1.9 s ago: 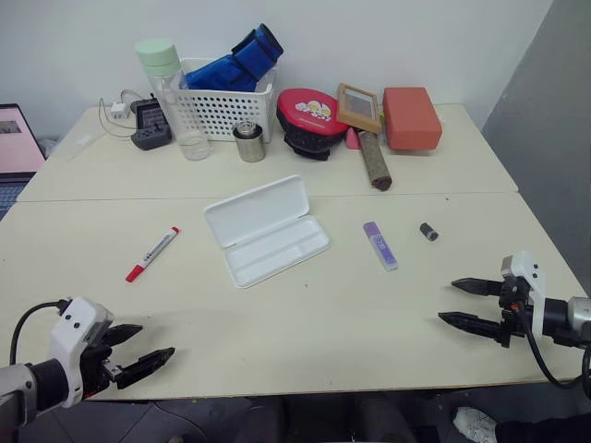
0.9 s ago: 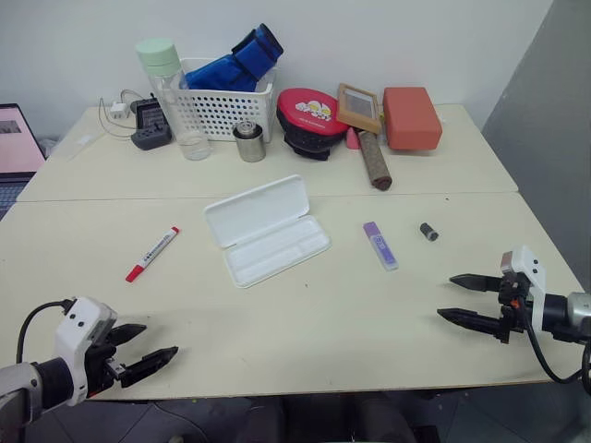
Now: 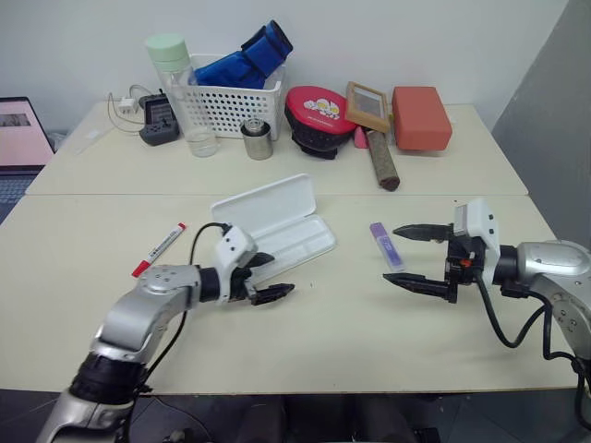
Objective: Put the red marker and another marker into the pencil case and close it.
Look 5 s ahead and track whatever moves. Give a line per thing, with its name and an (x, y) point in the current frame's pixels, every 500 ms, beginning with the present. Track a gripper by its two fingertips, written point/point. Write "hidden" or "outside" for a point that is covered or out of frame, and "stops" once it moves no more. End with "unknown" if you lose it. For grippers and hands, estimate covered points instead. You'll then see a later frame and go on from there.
white plastic pencil case: (272, 230) (272, 230) (277, 233) (283, 243) (290, 262) (291, 266) stops
left gripper: (274, 258)/(295, 286) (292, 258)/(306, 280) (296, 265)/(302, 269) (298, 278)/(303, 285) (299, 300)/(303, 308) (301, 304)/(304, 317) (294, 280)/(302, 315) (232, 217)/(258, 245) (138, 223)/(172, 236) (153, 243)/(177, 252) (158, 247)/(172, 252)
right gripper: (392, 232)/(382, 275) (388, 230)/(378, 275) (390, 225)/(380, 270) (396, 219)/(385, 265) (394, 221)/(384, 267) (395, 221)/(384, 267) (392, 217)/(382, 264) (381, 206)/(373, 256) (366, 210)/(361, 261) stops

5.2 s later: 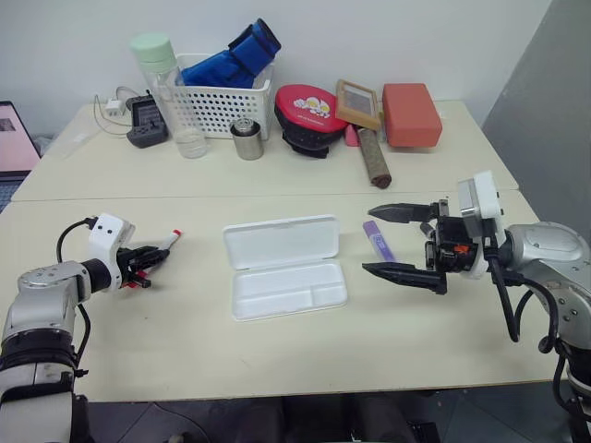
red and white marker: (152, 259) (261, 221) (278, 270) (280, 276) (288, 272) (287, 279) stops
purple highlighter: (380, 245) (380, 245) (380, 245) (380, 245) (380, 245) (380, 245) (380, 245) (380, 245) (380, 244) (367, 250) (317, 282)
left gripper: (161, 248)/(170, 252) (273, 211)/(280, 221) (287, 264)/(292, 275) (289, 270)/(293, 281) (298, 265)/(302, 278) (304, 254)/(311, 293) (333, 216)/(351, 257) (329, 208)/(349, 248) (324, 208)/(344, 249) (294, 220)/(311, 265) (231, 245)/(245, 293)
right gripper: (368, 212)/(362, 266) (380, 199)/(373, 253) (387, 204)/(375, 256) (388, 202)/(375, 253) (387, 204)/(375, 254) (387, 207)/(374, 256) (389, 220)/(362, 241) (386, 242)/(366, 265) (387, 252)/(374, 260) (380, 250)/(370, 264) (333, 272)/(333, 293)

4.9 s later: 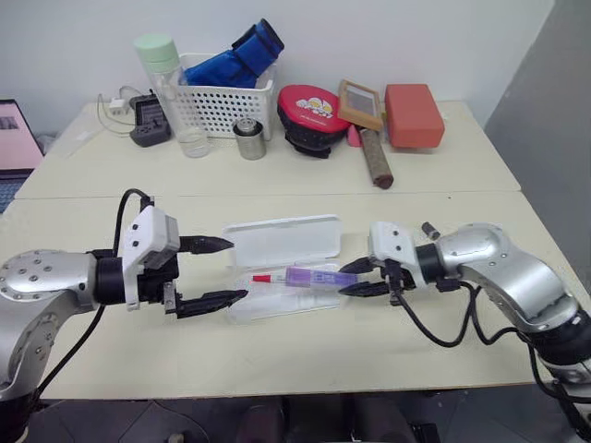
purple highlighter: (322, 280) (295, 291) (278, 296) (277, 299) stops
small dark gray eraser: (429, 231) (429, 231) (429, 231) (429, 231) (429, 231) (429, 231) (429, 230) (429, 230) (411, 227) (332, 292) (330, 289)
left gripper: (235, 245)/(248, 293) (217, 249)/(233, 297) (206, 247)/(223, 296) (207, 246)/(225, 295) (223, 245)/(241, 293) (286, 232)/(302, 279) (319, 219)/(337, 264) (325, 208)/(345, 252) (321, 209)/(341, 256) (260, 241)/(274, 286) (263, 242)/(277, 290)
right gripper: (339, 270)/(338, 292) (310, 279)/(311, 299) (291, 283)/(294, 302) (290, 283)/(293, 307) (299, 265)/(301, 308) (379, 230)/(363, 262) (431, 215)/(408, 233) (429, 223)/(418, 233) (411, 222)/(404, 230) (328, 287)/(323, 295) (325, 283)/(321, 293)

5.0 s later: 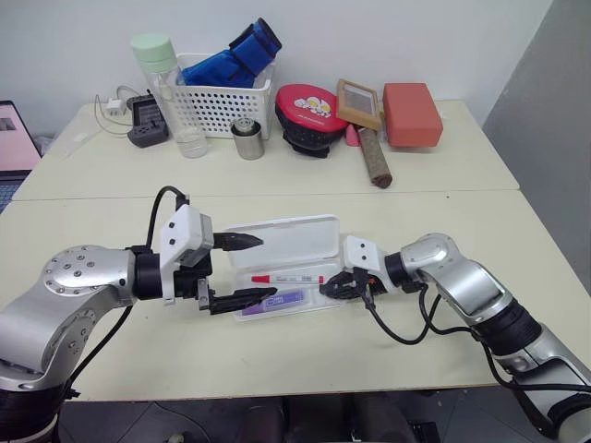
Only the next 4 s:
white plastic pencil case: (285, 267) (285, 267) (285, 267) (285, 267) (285, 267) (284, 279) (286, 286) (286, 292) (284, 292)
left gripper: (263, 242)/(277, 290) (262, 245)/(277, 292) (215, 240)/(238, 281) (192, 241)/(220, 281) (188, 234)/(218, 274) (191, 234)/(221, 273) (197, 232)/(224, 273) (202, 233)/(227, 276) (208, 242)/(230, 287)
right gripper: (325, 283)/(321, 293) (322, 269)/(324, 308) (301, 175)/(297, 217) (297, 176)/(293, 189) (291, 205)/(289, 209) (296, 234)/(295, 238) (299, 259)/(298, 265) (301, 284)/(301, 289) (299, 289)/(299, 293)

